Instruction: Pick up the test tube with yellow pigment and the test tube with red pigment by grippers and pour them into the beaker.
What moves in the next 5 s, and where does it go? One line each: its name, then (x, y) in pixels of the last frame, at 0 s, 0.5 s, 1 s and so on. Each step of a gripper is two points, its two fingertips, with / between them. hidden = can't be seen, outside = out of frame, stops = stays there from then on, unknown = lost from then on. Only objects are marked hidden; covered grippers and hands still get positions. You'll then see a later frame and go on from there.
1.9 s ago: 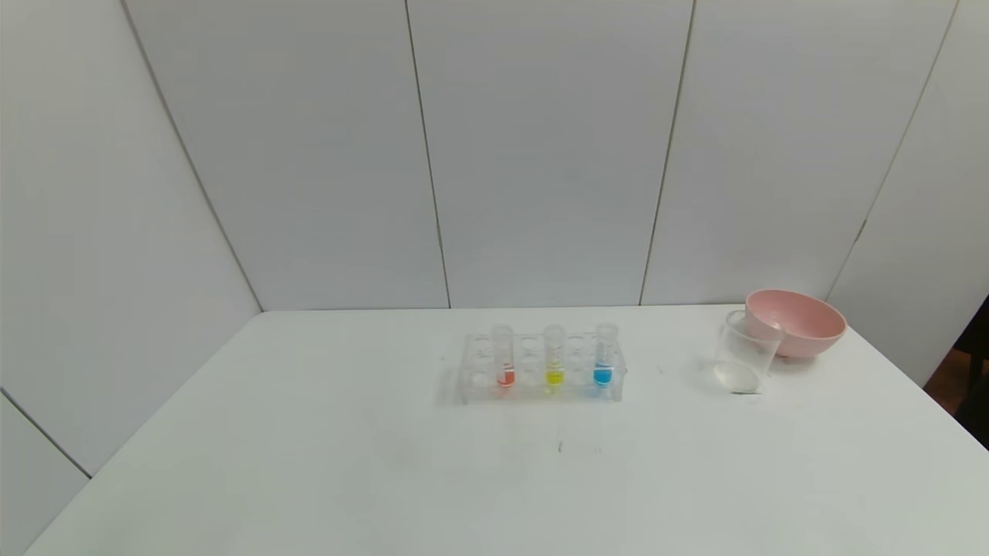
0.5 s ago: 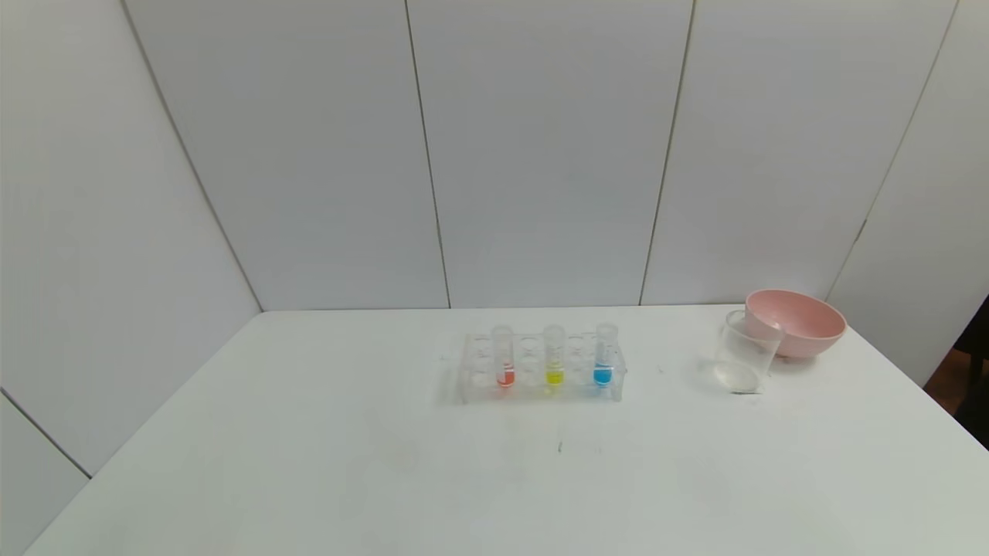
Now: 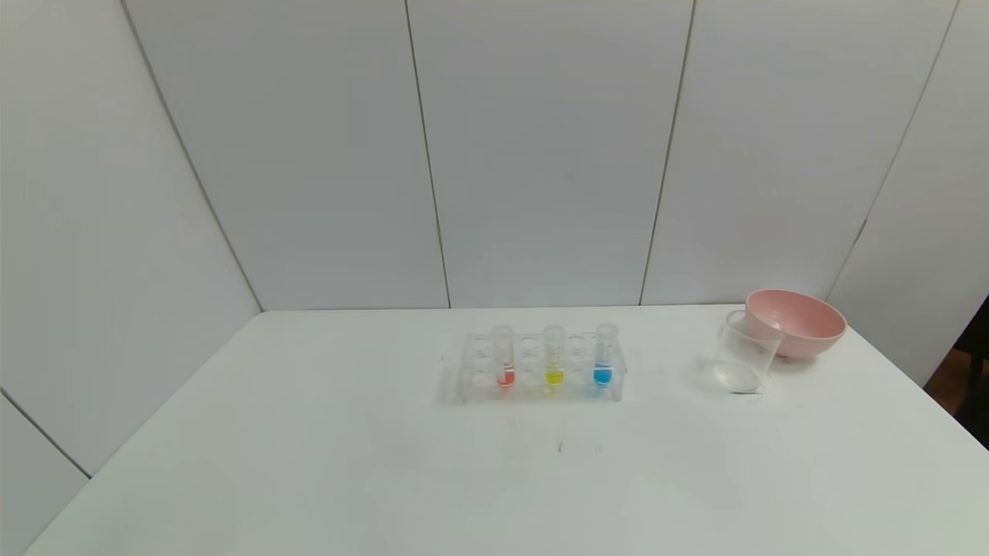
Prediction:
robot's right gripper: outside (880, 406)/(961, 380) (780, 411)/(876, 395) (671, 417)/(769, 394) (545, 406)/(637, 385) (489, 392)/(575, 374) (466, 373)/(543, 363) (457, 355)/(527, 347) (468, 344)/(532, 336) (471, 353)/(533, 345) (480, 355)/(524, 348)

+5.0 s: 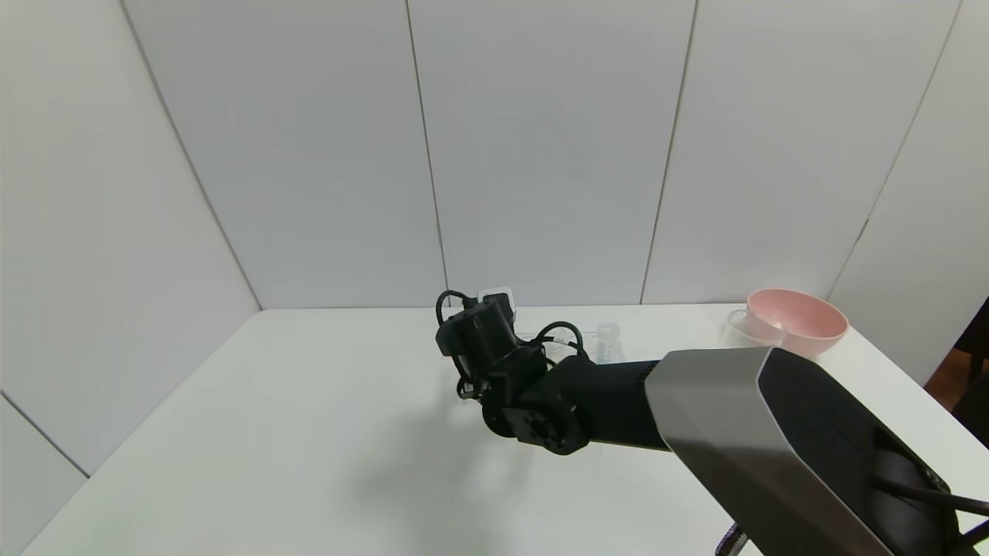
test tube with red pigment: hidden hidden hidden hidden hidden hidden (615, 369) (676, 357) (751, 334) (805, 323) (815, 316)
robot's right gripper: (480, 355)/(524, 348) (494, 352)/(511, 349) (495, 350)/(512, 348) (494, 338)/(512, 336) (478, 318)/(498, 315) (488, 343)/(508, 338) (558, 377)/(577, 367) (662, 359)/(677, 348) (747, 337)/(759, 325) (798, 327)/(806, 313) (802, 319)/(808, 306)

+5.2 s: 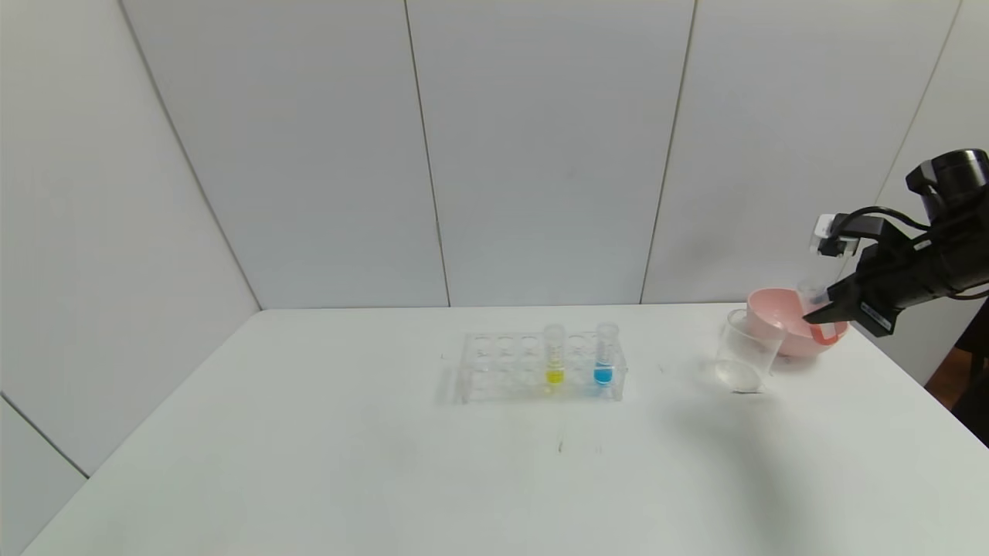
test tube with red pigment: (819, 314) (850, 313) (827, 310) (827, 310) (827, 311) (832, 312) (825, 309) (817, 306) (813, 305) (819, 294) (824, 288)
robot's right gripper: (811, 318)/(816, 305) (847, 321)/(850, 306) (820, 317)/(822, 301) (817, 317)/(819, 301) (828, 319)/(829, 302) (828, 321)/(828, 303) (826, 318)/(824, 301) (812, 316)/(811, 299) (813, 308)/(810, 291) (821, 294)/(815, 277) (830, 287)/(822, 270)

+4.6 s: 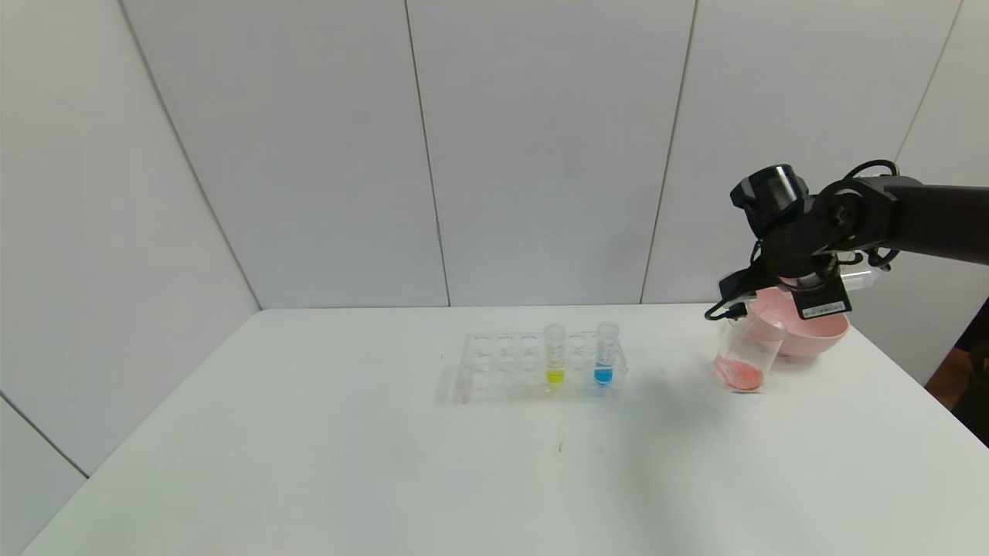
test tube with red pigment: (821, 292) (825, 288) (825, 287) (837, 277) (835, 290) (826, 297) (829, 260) (834, 229) (831, 279) (827, 285) (813, 305)
robot's right gripper: (825, 292)/(819, 275) (830, 286)/(822, 269) (829, 286)/(820, 269) (838, 282)/(831, 264) (830, 300)/(836, 283) (809, 282)/(827, 274) (818, 225)/(837, 224) (819, 233)/(835, 232) (820, 270)/(836, 269) (816, 282)/(832, 282) (816, 283)/(831, 283)

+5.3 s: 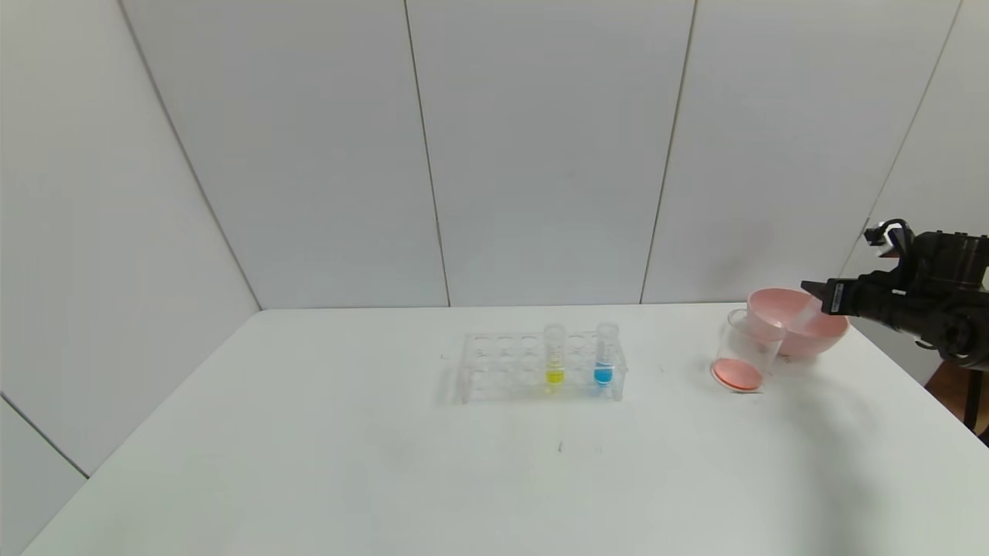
robot's right gripper: (807, 284)/(837, 285) (805, 277)/(852, 278) (794, 276)/(850, 276) (731, 312)/(804, 317) (637, 350)/(727, 349) (537, 382)/(624, 372) (504, 370)/(583, 364) (505, 365)/(576, 361) (508, 348)/(573, 347) (514, 342)/(576, 340) (517, 341)/(579, 339)

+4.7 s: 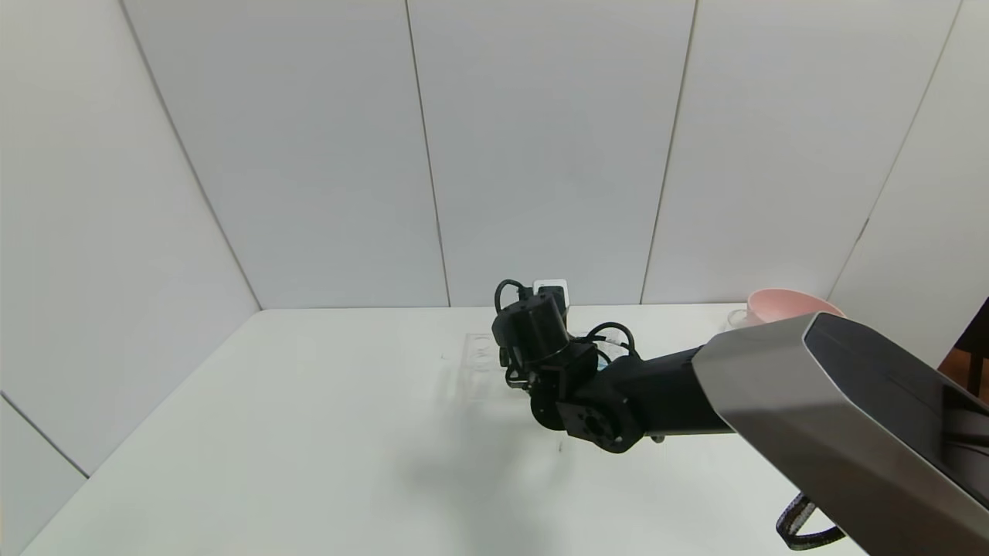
test tube with yellow pigment: hidden hidden hidden hidden hidden hidden hidden hidden (630, 363) (746, 368) (842, 353)
robot's right gripper: (517, 341)/(579, 339) (517, 341)/(579, 339) (519, 341)/(578, 340) (541, 340)/(561, 339) (542, 339)/(561, 338) (541, 332)/(560, 331) (542, 298)/(563, 299) (560, 308)/(581, 307) (612, 356)/(632, 349) (733, 351)/(750, 342) (822, 345)/(838, 332)

